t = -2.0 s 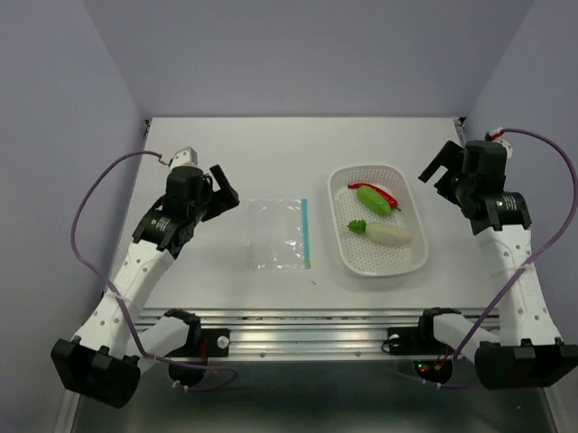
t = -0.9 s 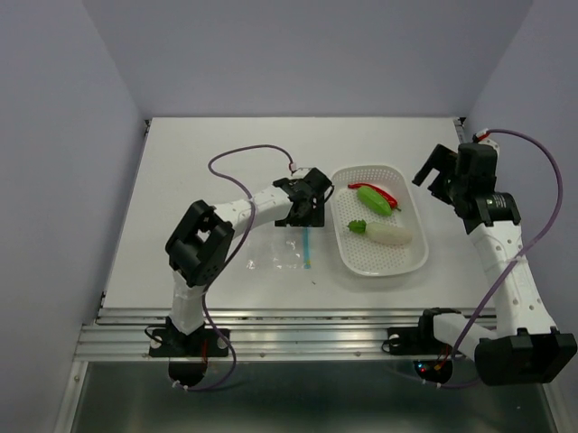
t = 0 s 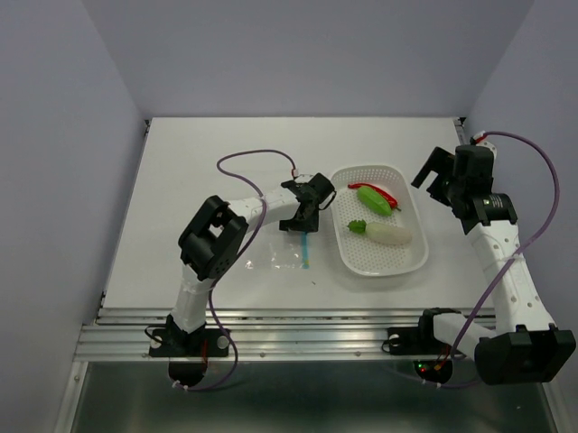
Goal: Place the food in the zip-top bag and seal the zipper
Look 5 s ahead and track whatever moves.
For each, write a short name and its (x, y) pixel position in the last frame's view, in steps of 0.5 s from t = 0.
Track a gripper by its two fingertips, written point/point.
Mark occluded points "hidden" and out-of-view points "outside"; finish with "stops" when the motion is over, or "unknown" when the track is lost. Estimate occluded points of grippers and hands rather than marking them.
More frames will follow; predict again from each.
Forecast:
clear zip-top bag: (277, 234) (276, 234) (275, 233) (281, 221) (285, 215) (285, 216) (286, 216) (287, 214) (284, 211) (281, 211) (277, 210)
robot's left gripper: (288, 230)/(307, 231) (296, 229)/(305, 230) (302, 228)/(302, 228) (298, 202)/(298, 202) (293, 204)/(293, 204) (290, 204)/(290, 204) (289, 203)/(289, 203) (259, 200)/(259, 200) (243, 198)/(243, 198) (259, 199)/(259, 199) (274, 202)/(274, 202)
robot's right gripper: (419, 177)/(448, 193) (418, 178)/(447, 194) (415, 181)/(445, 196) (369, 182)/(394, 186) (302, 199)/(329, 194) (290, 194)/(320, 191) (292, 196)/(319, 194) (311, 200)/(311, 200) (314, 194)/(314, 194) (308, 199)/(314, 197) (285, 207)/(312, 197)

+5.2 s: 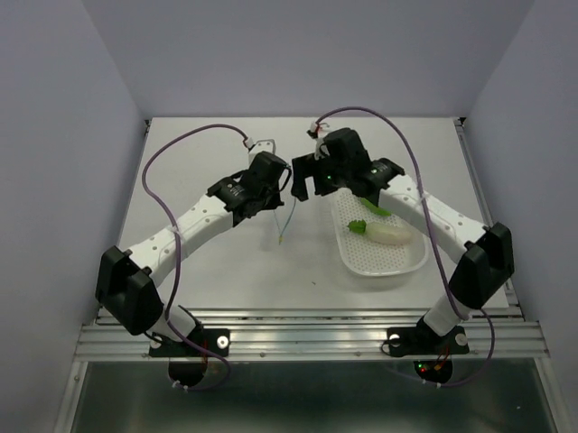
clear zip-top bag: (275, 209) (271, 208) (271, 207) (271, 207) (271, 207) (273, 204) (274, 200) stops
white radish with green leaves: (382, 233) (382, 233) (382, 233) (382, 233) (382, 227) (364, 187) (316, 156) (293, 152) (286, 153) (283, 170) (280, 179)
robot's left gripper: (273, 198)/(273, 198) (272, 197)/(272, 197) (274, 197)/(274, 197) (274, 198)/(274, 198) (274, 198)/(274, 198) (275, 194)/(275, 194) (274, 189)/(274, 189) (275, 188)/(275, 188) (275, 187)/(275, 187) (270, 184)/(270, 184) (268, 181)/(268, 181)
robot's right gripper: (293, 191)/(319, 181) (357, 204)/(379, 181) (366, 224)/(384, 202) (369, 242)/(388, 222) (372, 239)/(384, 227) (355, 189)/(371, 180) (302, 153)/(314, 147) (282, 147)/(293, 145) (277, 152)/(288, 151) (274, 168)/(286, 168) (270, 175)/(284, 175)

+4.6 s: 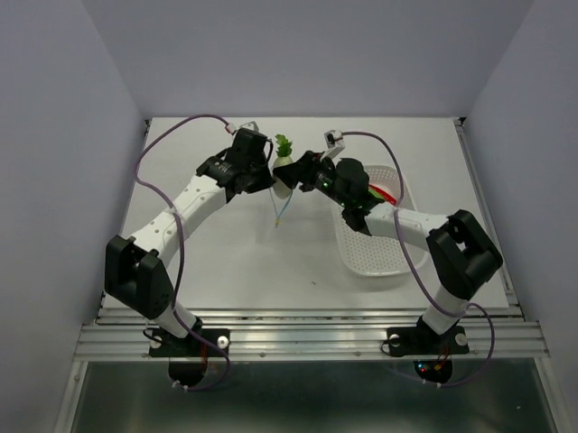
white radish with green leaves: (283, 170) (280, 180) (278, 191) (276, 200) (276, 203) stops
green gourd: (374, 200) (374, 200) hidden hidden (374, 200) (374, 200) (374, 201) (373, 202) (364, 189) (341, 161) (306, 161)
robot's right gripper: (274, 169)/(286, 168) (270, 175)/(284, 175) (267, 176)/(288, 175) (295, 148)/(322, 147) (350, 185)/(378, 178) (359, 205)/(385, 192) (365, 205)/(384, 195) (367, 206)/(382, 198) (366, 200)/(380, 194) (336, 161)/(351, 158) (289, 160)/(301, 156)

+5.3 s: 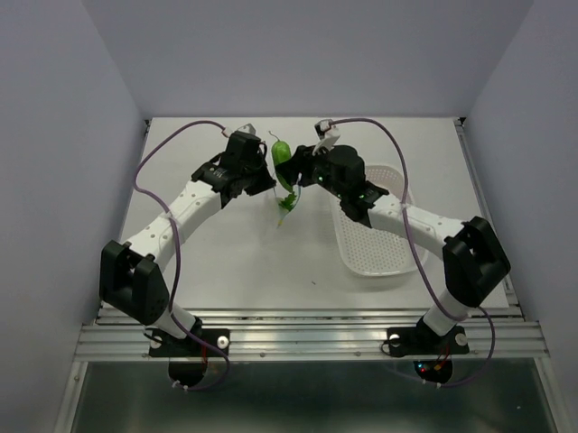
green gourd: (284, 165) (283, 176) (279, 188) (279, 189) (280, 192) (279, 193) (277, 194) (277, 194) (277, 194) (276, 194) (282, 188)
red chili pepper: hidden (373, 198) (373, 198) (373, 198) (373, 198) (373, 198) (372, 199) (368, 200) (367, 200) (374, 179) (322, 154)
robot's right gripper: (277, 164)/(290, 161) (275, 176)/(292, 174) (272, 174)/(297, 171) (329, 157)/(358, 152) (356, 200)/(379, 183) (366, 210)/(388, 195) (366, 210)/(383, 197) (369, 206)/(378, 201) (370, 209)/(377, 204) (375, 190)/(384, 187) (324, 162)/(333, 160)

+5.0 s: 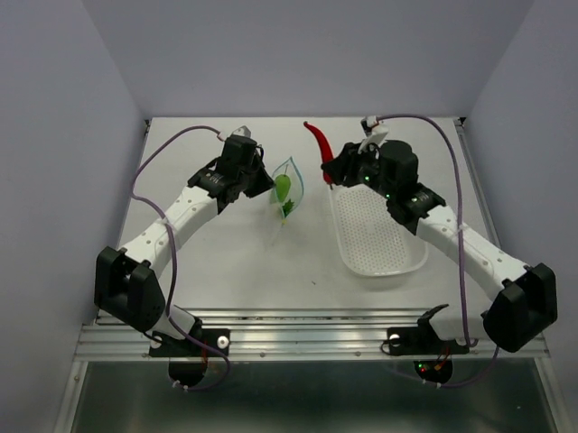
clear zip-top bag: (281, 200) (278, 204) (277, 203) (272, 204) (271, 204) (275, 204) (277, 204) (278, 204) (280, 204) (280, 206) (275, 213)
white radish with green leaves: (280, 210) (278, 210) (276, 210) (270, 214) (267, 216) (271, 217) (272, 218) (274, 218) (275, 219) (274, 222) (266, 228)
green gourd: (282, 188) (277, 188) (275, 188) (271, 189) (270, 189) (272, 189) (272, 189) (274, 190) (277, 191) (277, 194) (273, 205)
red chili pepper: (322, 154) (283, 158) (280, 165) (281, 177) (283, 183) (285, 183) (283, 184) (282, 184) (284, 185) (284, 191) (280, 207)
robot's right gripper: (324, 162)/(332, 160) (281, 169)/(290, 168) (277, 176)/(287, 178) (276, 188)/(287, 190) (272, 193)/(284, 194) (272, 185)/(296, 187) (287, 157)/(313, 160) (281, 151)/(302, 151) (287, 149)/(293, 149) (286, 151)/(288, 151) (282, 177)/(283, 177)

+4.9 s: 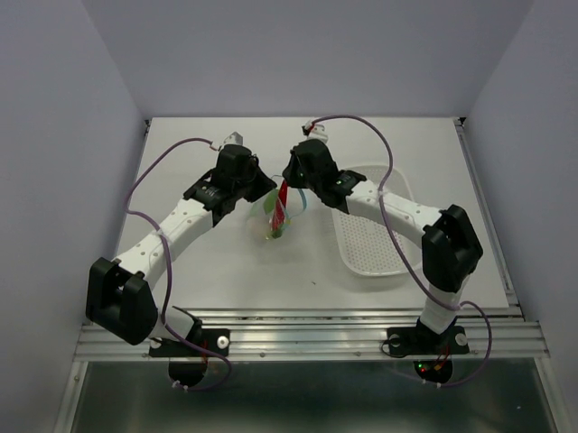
clear zip-top bag: (275, 213) (277, 215) (277, 219) (276, 213) (279, 216) (282, 216) (283, 218) (285, 221) (294, 204) stops
white radish with green leaves: (265, 227) (269, 231) (270, 235) (269, 228) (273, 233) (275, 234) (275, 237) (277, 239) (290, 225) stops
green gourd: (272, 203) (275, 211) (275, 214) (278, 199) (283, 201) (283, 203) (285, 205) (289, 207) (299, 192) stops
red chili pepper: (280, 207) (281, 209) (278, 221) (274, 216) (275, 221) (276, 223) (277, 225) (279, 227) (286, 208) stops
robot's left gripper: (274, 184)/(274, 184) (276, 186)/(276, 186) (278, 188)/(278, 188) (276, 189)/(276, 189) (274, 190)/(274, 190) (275, 194)/(275, 194) (279, 197)/(279, 197) (284, 200)/(284, 200) (269, 211)/(292, 210) (264, 234)/(288, 239) (266, 224)/(287, 227)
robot's right gripper: (283, 173)/(284, 173) (288, 174)/(289, 174) (284, 190)/(285, 191) (272, 190)/(285, 192) (275, 187)/(299, 187) (295, 161)/(319, 163) (290, 183)/(311, 183) (299, 189)/(299, 189) (304, 175)/(304, 175) (308, 178)/(308, 178) (307, 180)/(307, 180)

